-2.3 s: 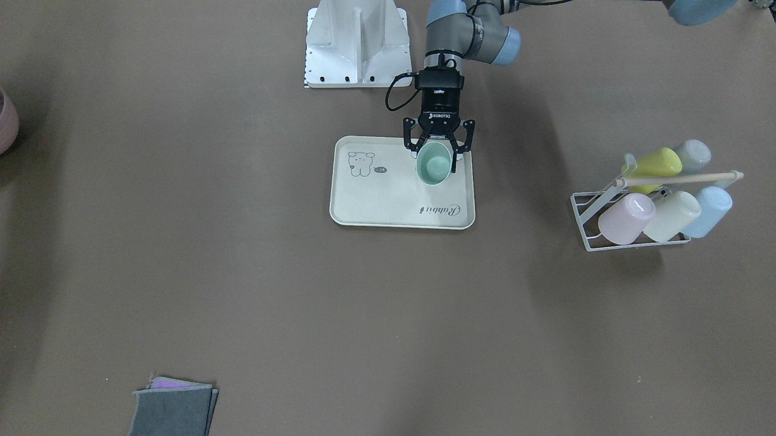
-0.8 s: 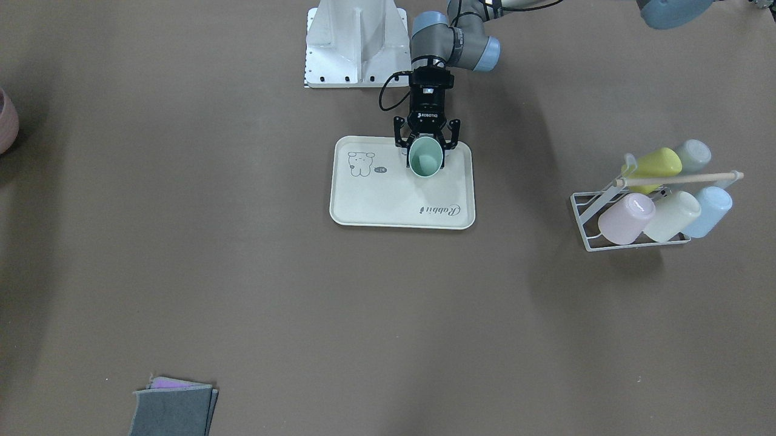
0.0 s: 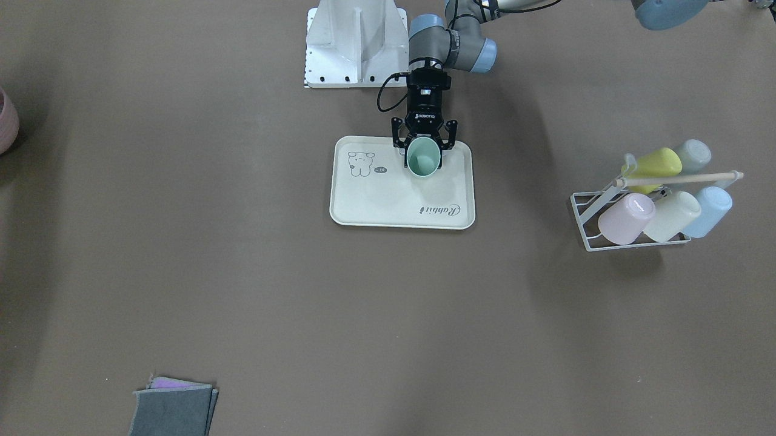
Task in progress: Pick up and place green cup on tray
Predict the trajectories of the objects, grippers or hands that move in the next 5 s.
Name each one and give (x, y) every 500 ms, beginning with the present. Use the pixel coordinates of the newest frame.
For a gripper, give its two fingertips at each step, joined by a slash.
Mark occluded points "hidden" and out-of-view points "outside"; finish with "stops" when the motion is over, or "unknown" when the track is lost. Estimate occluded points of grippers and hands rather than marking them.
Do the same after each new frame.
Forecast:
robot's left gripper: (437, 168)/(408, 166) (435, 165)/(406, 163) (433, 163)/(404, 161) (431, 162)/(403, 159) (431, 160)/(401, 158) (434, 156)/(395, 152) (437, 150)/(397, 145) (437, 147)/(397, 139) (451, 140)/(410, 129) (476, 154)/(435, 140) (510, 192)/(467, 178)

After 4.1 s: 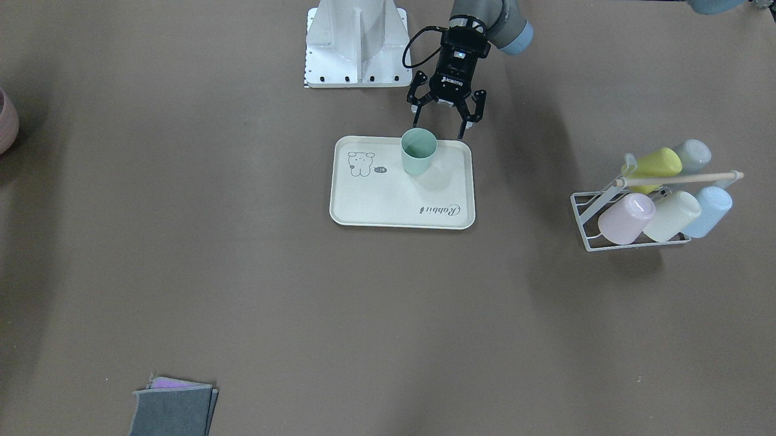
robot's left gripper: (457, 140)/(416, 128) (484, 165)/(442, 150) (518, 198)/(474, 184) (561, 232)/(514, 218) (652, 270)/(596, 258) (753, 245)/(696, 239) outside/(772, 196) outside outside outside outside

